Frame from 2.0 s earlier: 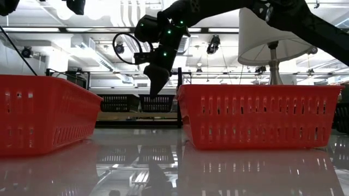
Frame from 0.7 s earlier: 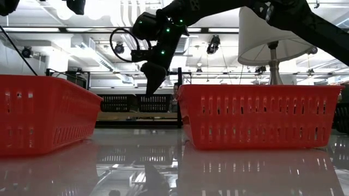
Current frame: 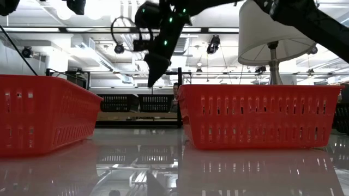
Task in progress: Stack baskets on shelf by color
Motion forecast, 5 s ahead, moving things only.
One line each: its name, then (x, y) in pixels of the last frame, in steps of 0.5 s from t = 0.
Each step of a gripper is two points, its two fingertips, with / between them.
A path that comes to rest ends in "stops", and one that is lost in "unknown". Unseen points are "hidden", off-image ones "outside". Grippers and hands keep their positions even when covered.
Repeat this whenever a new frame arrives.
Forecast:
red plastic basket: (43, 114) (43, 114) (43, 114) (43, 114) (43, 114) (43, 114) (43, 114) (43, 114) (43, 114) (43, 114) (43, 97)
robot's left gripper: outside outside outside outside outside outside outside outside (33, 47)/(8, 19) (14, 100)/outside outside
robot's right gripper: (149, 84)/(149, 83) (170, 51)/(170, 51) outside outside outside outside stops

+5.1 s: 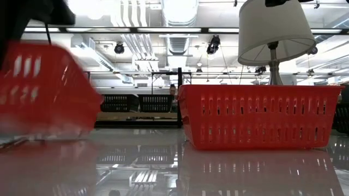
red plastic basket: (44, 91) (81, 34) (97, 40) (88, 63) (83, 80) (84, 84) (85, 86) (80, 95) (77, 100) stops
robot's left gripper: (2, 67)/(2, 67) (68, 24)/(68, 24) (88, 36)/(88, 36) (82, 62)/(82, 62) (74, 78)/(74, 78) (76, 83)/(76, 83) (78, 83)/(78, 83) (78, 83)/(75, 84) (86, 76)/(84, 77) (144, 17)/(143, 16) outside
robot's right gripper: outside outside outside outside outside outside outside outside outside outside (252, 2)/(252, 2)

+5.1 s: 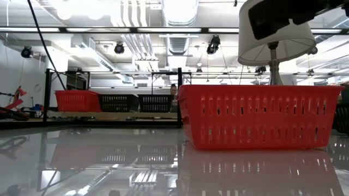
red plastic basket: (258, 117) (258, 117) (258, 117) (252, 110) (217, 78) (173, 24) (157, 67) (135, 109) (127, 117) stops
robot's right gripper: (250, 5)/(250, 5) (268, 48)/(267, 48) (296, 86)/(270, 80) (295, 130)/(281, 127) (260, 85)/(260, 85) (181, 11)/(181, 11) (167, 81)/(167, 81) (139, 112)/(139, 112) (147, 79)/(148, 78) (191, 37)/(189, 40) (208, 5)/(208, 6)

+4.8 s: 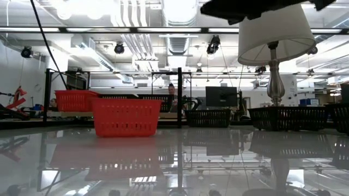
red plastic basket: (127, 117) (127, 117) (127, 117) (127, 117) (127, 117) (127, 107) (111, 68) (93, 46) (83, 62) (82, 76) (83, 83)
robot's left gripper: outside outside (146, 37)/(147, 31) (138, 70)/(140, 67) (138, 104)/(140, 106) (138, 97)/(138, 97) (113, 44)/(113, 44) (89, 35)/(89, 35) (78, 58)/(78, 58) (82, 71)/(82, 71) (80, 80)/(80, 80)
robot's right gripper: (201, 3)/(199, 5) (215, 9)/(215, 9) (218, 16)/(218, 16) (218, 17)/(218, 17) (219, 20)/(218, 20) (219, 23)/(219, 23) (220, 25)/(219, 26) stops

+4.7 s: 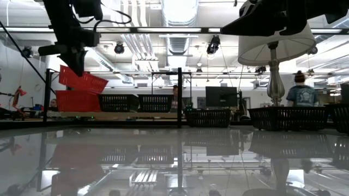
red plastic basket: (82, 81) (83, 85) (82, 92) (81, 97) stops
robot's left gripper: (81, 76)/(81, 76) (81, 82)/(81, 82) (82, 82)/(80, 84) (82, 82)/(79, 83) (90, 73)/(88, 74) (137, 6)/(136, 4) outside outside stops
robot's right gripper: (220, 26)/(219, 26) (220, 26)/(219, 26) (220, 26)/(219, 26) (220, 26)/(219, 26) (220, 26)/(219, 26) (220, 27)/(219, 27) (214, 51)/(213, 51) (217, 72)/(217, 72) (231, 96)/(227, 92) (230, 110)/(226, 107) (227, 114)/(226, 113)

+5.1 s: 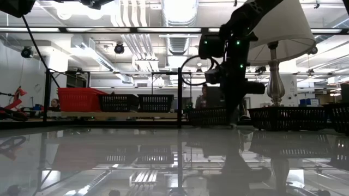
black plastic basket: (209, 117) (214, 113) (210, 119) (210, 119) (208, 109) (188, 75) (152, 40) (150, 61) (157, 75) (157, 83) (157, 91)
robot's right gripper: (225, 112)/(225, 112) (223, 107)/(222, 107) (218, 94)/(214, 94) (240, 102)/(231, 99) (228, 113)/(227, 112) (182, 46)/(182, 46) (158, 27)/(158, 27) (152, 51)/(152, 51) (159, 69)/(159, 69) (158, 77)/(158, 77) (157, 82)/(157, 82)

